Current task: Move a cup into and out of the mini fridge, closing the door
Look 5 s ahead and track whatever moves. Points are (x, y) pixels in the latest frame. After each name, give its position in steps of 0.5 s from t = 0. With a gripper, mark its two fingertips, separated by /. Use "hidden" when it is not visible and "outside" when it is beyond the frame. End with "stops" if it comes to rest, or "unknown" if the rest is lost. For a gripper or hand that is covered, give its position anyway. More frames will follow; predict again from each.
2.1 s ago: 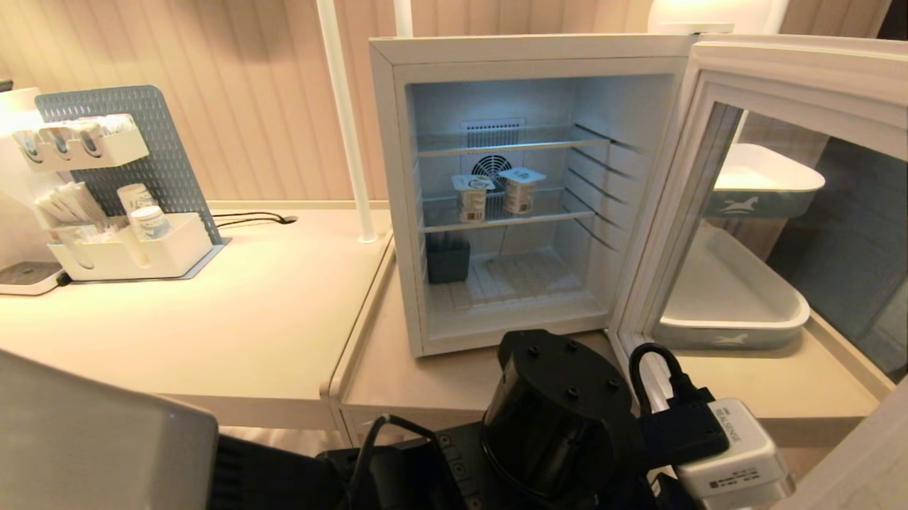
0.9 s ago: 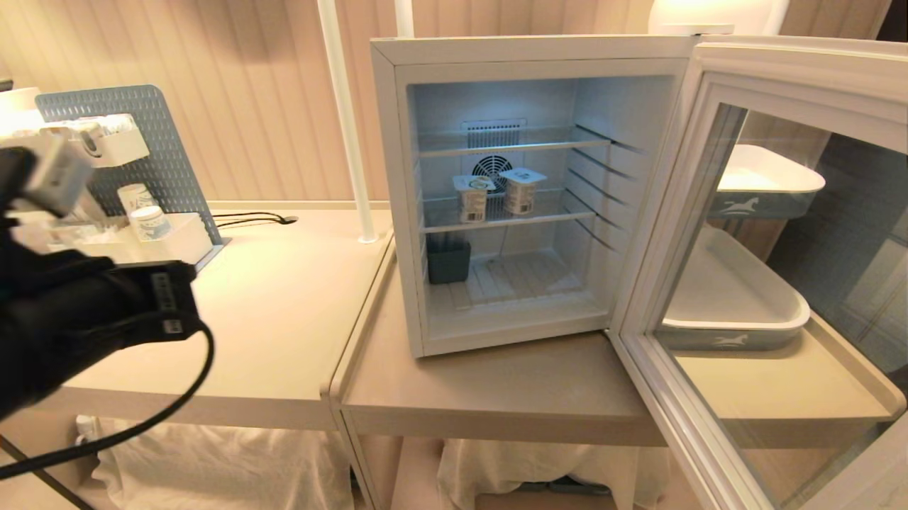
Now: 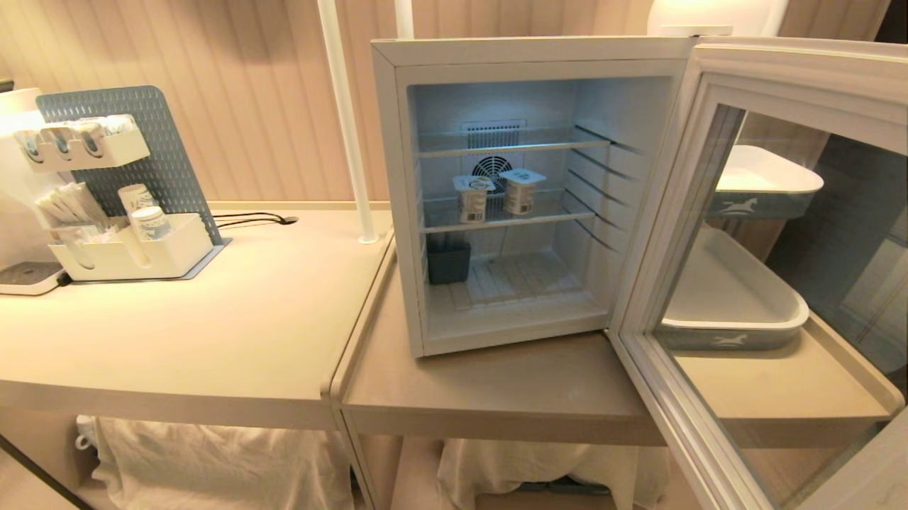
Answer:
white yogurt cup: (521, 191) (521, 191) (517, 186) (517, 179) (538, 174) (589, 172) (639, 170) (671, 178) (693, 188) (702, 193) (702, 193)
white yogurt cup: (472, 198) (472, 198) (470, 193) (473, 184) (497, 178) (550, 176) (603, 176) (634, 185) (655, 196) (664, 201) (664, 201)
robot's right gripper: outside outside outside outside outside outside outside outside outside (745, 344)/(746, 343) outside

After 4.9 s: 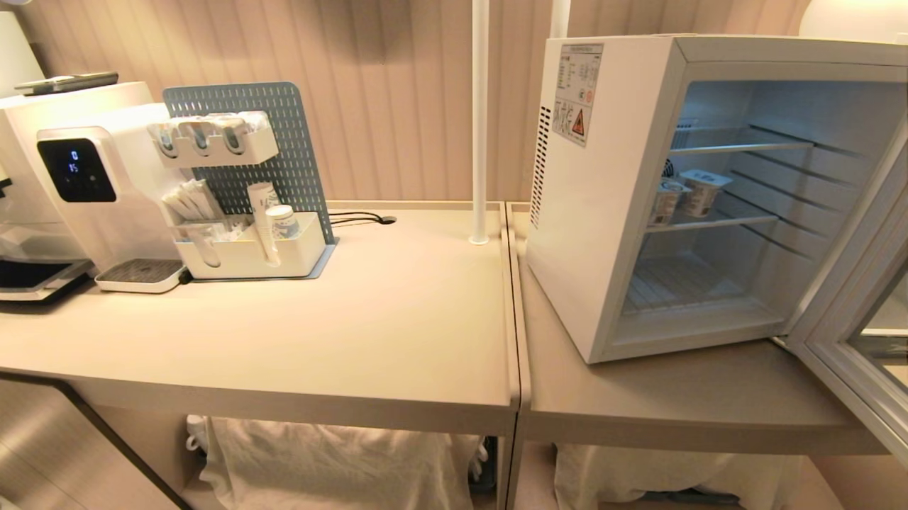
white yogurt cup: (702, 193) (702, 193) (702, 193) (702, 193) (702, 193) (702, 193) (702, 193) (725, 205) (748, 217) (781, 229) (871, 237)
robot's right gripper: outside (813, 322)/(815, 322) (698, 259)/(730, 257) (696, 239)/(748, 238) (678, 216)/(734, 215) (662, 221)/(717, 220) (670, 217)/(725, 218) (683, 225)/(713, 226) (698, 239)/(726, 240) (734, 253)/(763, 254) (854, 284)/(884, 283)

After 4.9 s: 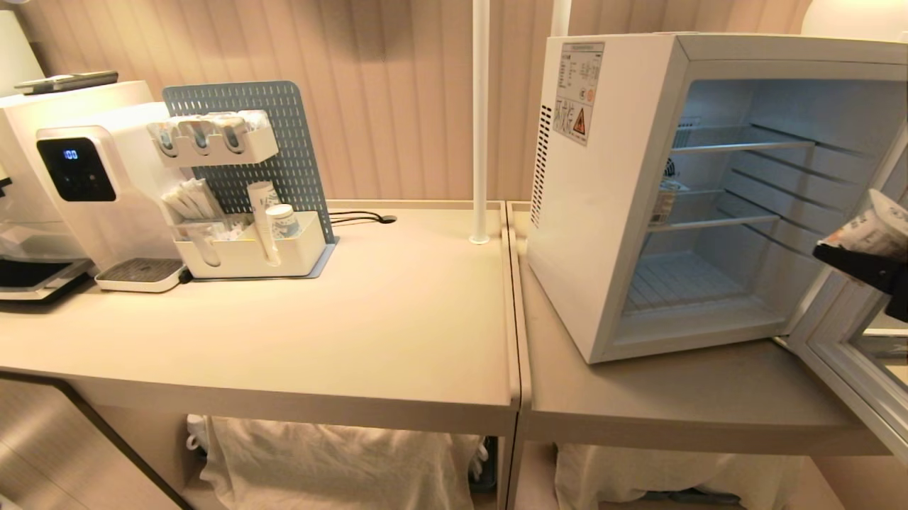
robot's right gripper: (810, 265)/(841, 265) outside outside outside/(755, 334) outside outside outside stops

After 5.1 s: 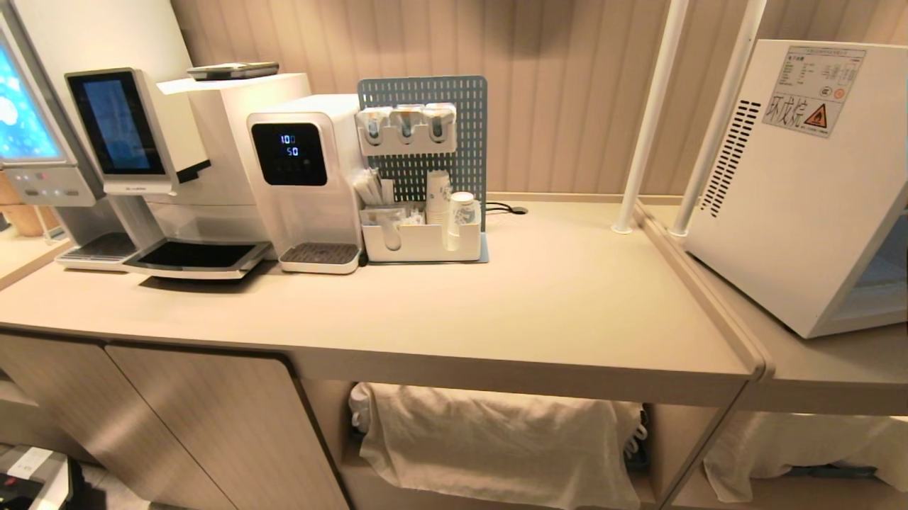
white yogurt cup: hidden hidden (760, 323) (683, 286) (636, 288) (622, 295) stops
robot's right gripper: outside outside (720, 355)/(746, 355) (650, 299)/(675, 299) (616, 301)/(639, 301) (610, 313)/(631, 312) (604, 313)/(636, 312) (604, 317)/(648, 316) (638, 313)/(699, 315) (789, 354)/(815, 356) outside

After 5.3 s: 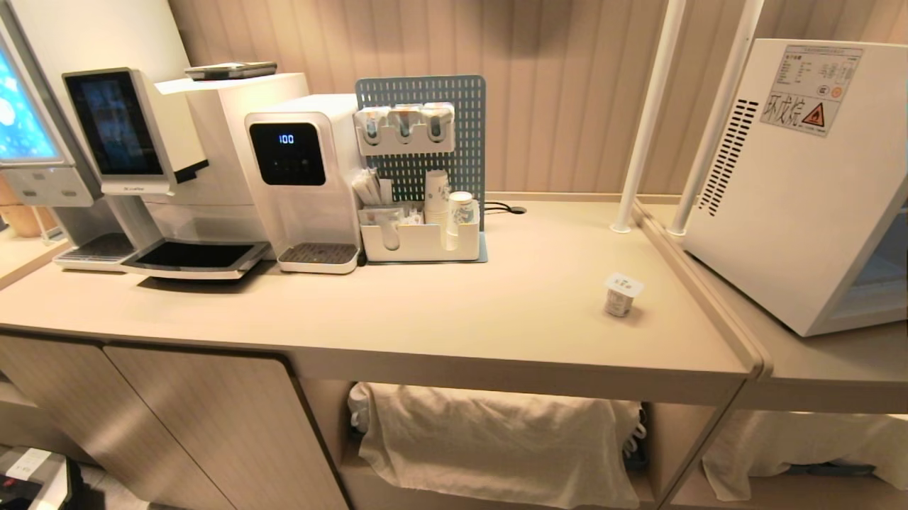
white yogurt cup: (621, 295) (600, 295) (579, 295) (547, 295) (495, 297) (442, 299) (406, 301) stops
white yogurt cup: hidden hidden hidden hidden hidden (674, 189) (631, 190) stops
robot's right gripper: outside outside outside outside outside outside outside outside outside (758, 300)/(759, 300) (666, 235)/(678, 233)

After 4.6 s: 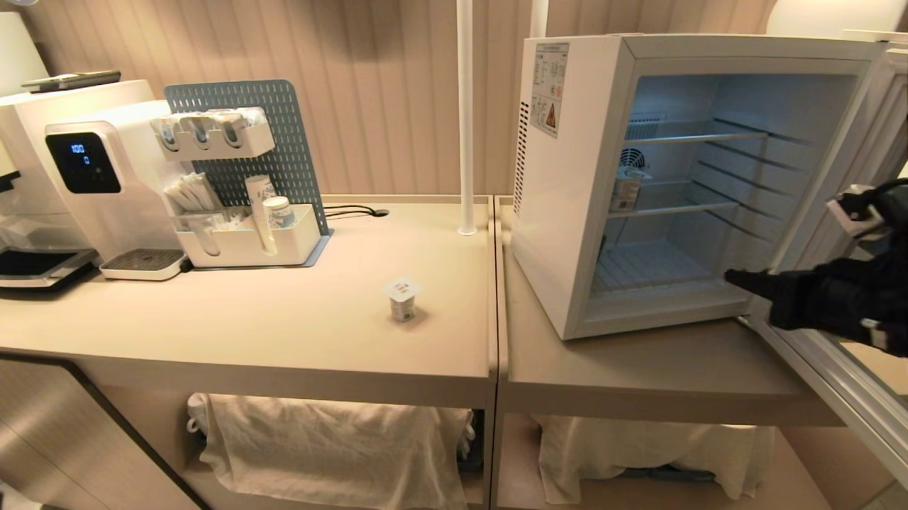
white yogurt cup: (626, 191) (626, 191) (626, 191) (620, 190) (623, 187) (625, 187) (627, 188) (629, 189) (643, 202) (716, 218) (836, 225)
robot's right gripper: (727, 289)/(729, 289) (660, 232)/(679, 229) (641, 222)/(677, 219) (619, 226)/(660, 223) (617, 218)/(660, 215) (601, 215)/(644, 212) (595, 210)/(640, 206) (597, 213)/(627, 210) (611, 223)/(632, 222) (680, 239)/(702, 239) (802, 262)/(827, 262)

